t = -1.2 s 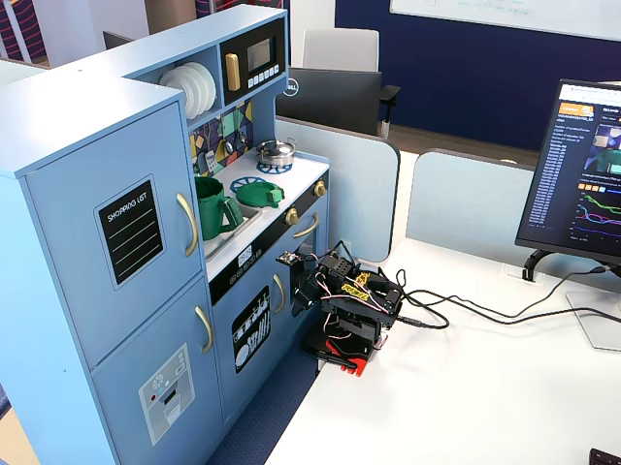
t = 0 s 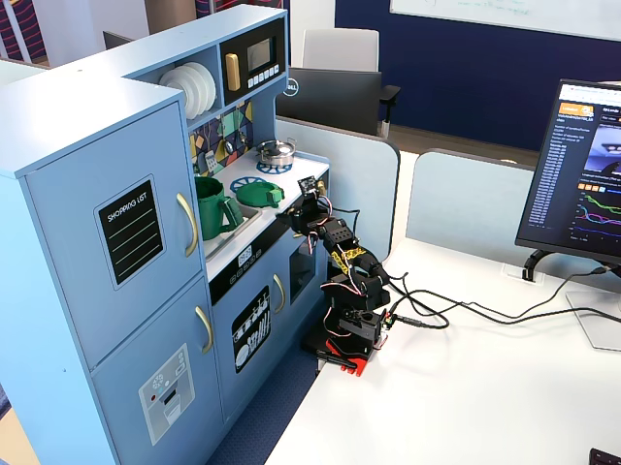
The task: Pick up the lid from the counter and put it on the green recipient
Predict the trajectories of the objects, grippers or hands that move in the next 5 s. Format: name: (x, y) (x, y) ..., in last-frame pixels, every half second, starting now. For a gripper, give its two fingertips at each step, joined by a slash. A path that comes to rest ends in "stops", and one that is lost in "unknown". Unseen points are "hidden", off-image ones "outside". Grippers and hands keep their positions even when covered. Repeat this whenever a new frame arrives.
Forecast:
green plastic lid: (259, 194) (259, 194) (259, 194) (252, 183) (240, 166) (222, 165) (207, 175) (204, 182) stops
black robot gripper: (277, 218)/(280, 215) (269, 210)/(275, 205) (261, 201)/(270, 196) (255, 187)/(263, 182) (249, 170)/(255, 166) (233, 167)/(238, 164) (218, 176)/(223, 172) (213, 183)/(219, 177) (211, 187)/(222, 177) (210, 186)/(227, 168) (247, 221)/(263, 202)

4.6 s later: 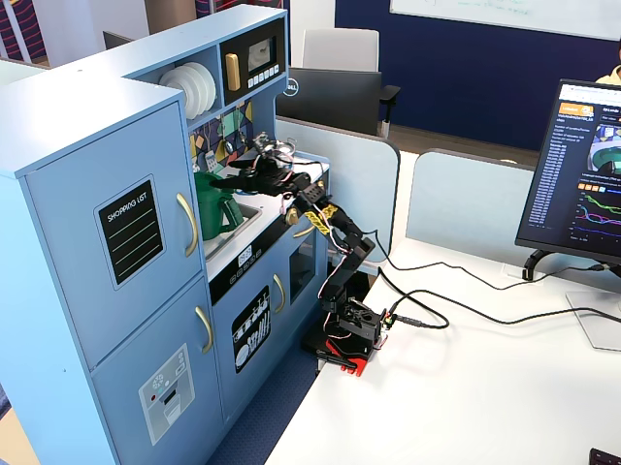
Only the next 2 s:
black robot gripper: (211, 183)/(228, 164) (256, 231)/(272, 212) (288, 310)/(290, 306) (291, 314)/(293, 310) (293, 317)/(295, 314)

